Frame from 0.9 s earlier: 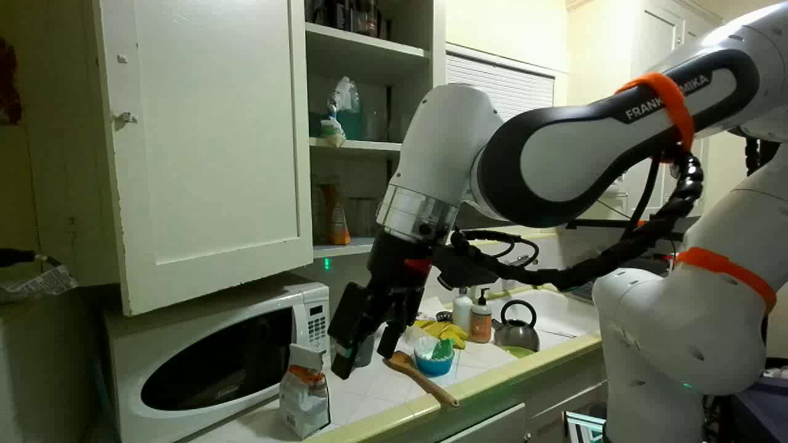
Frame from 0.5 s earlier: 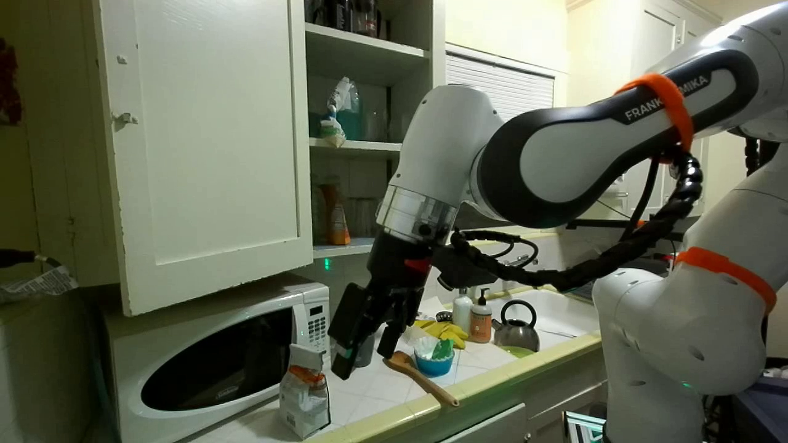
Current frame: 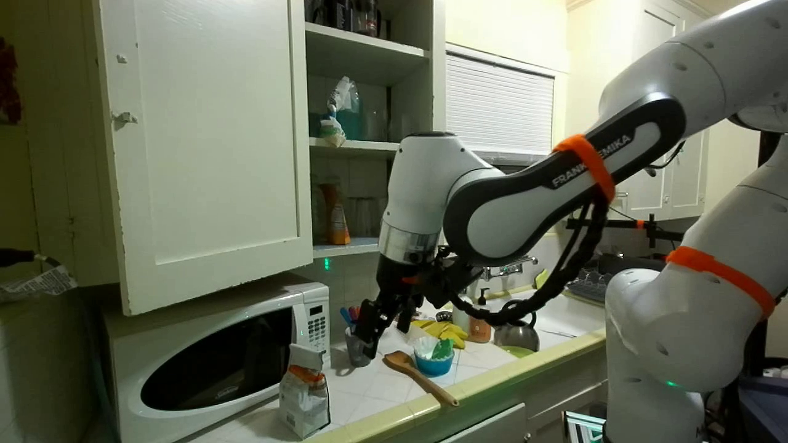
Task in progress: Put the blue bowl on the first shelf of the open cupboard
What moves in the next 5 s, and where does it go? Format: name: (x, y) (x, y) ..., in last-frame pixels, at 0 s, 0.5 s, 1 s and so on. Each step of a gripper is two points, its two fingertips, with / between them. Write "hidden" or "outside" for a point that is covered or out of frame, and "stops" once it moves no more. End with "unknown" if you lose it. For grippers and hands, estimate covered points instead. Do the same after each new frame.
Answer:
blue bowl: (433, 362) (433, 362) (433, 362) (433, 362) (433, 362) (433, 362) (433, 362) (435, 362) (437, 347) (450, 309) (455, 278)
gripper: (399, 332)/(368, 356) (434, 333)/(408, 354) (460, 311)/(440, 336) (459, 306)/(443, 332) (456, 322)/(445, 347) (438, 341)/(427, 366) (433, 347)/(427, 366) (429, 357)/(428, 363) (432, 348)/(431, 349) (445, 310)/(444, 311) (456, 273)/(456, 274)

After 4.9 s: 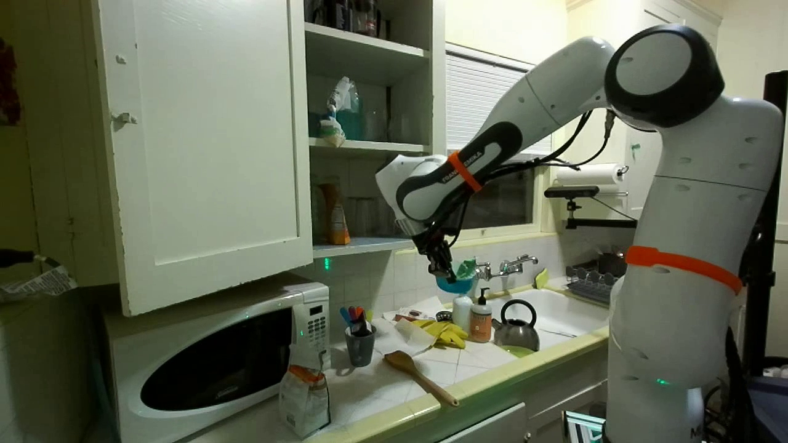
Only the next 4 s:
blue bowl: (456, 281) (451, 270) (416, 240) (399, 223) (397, 223) (394, 224) (381, 227) (374, 231) (373, 233)
gripper: (454, 279)/(454, 280) (449, 271)/(449, 271) (421, 240)/(422, 241) (407, 221)/(407, 222) (404, 223)/(405, 224) (409, 218)/(409, 218) (391, 223)/(392, 224) (382, 217)/(388, 222) (375, 207)/(391, 219)

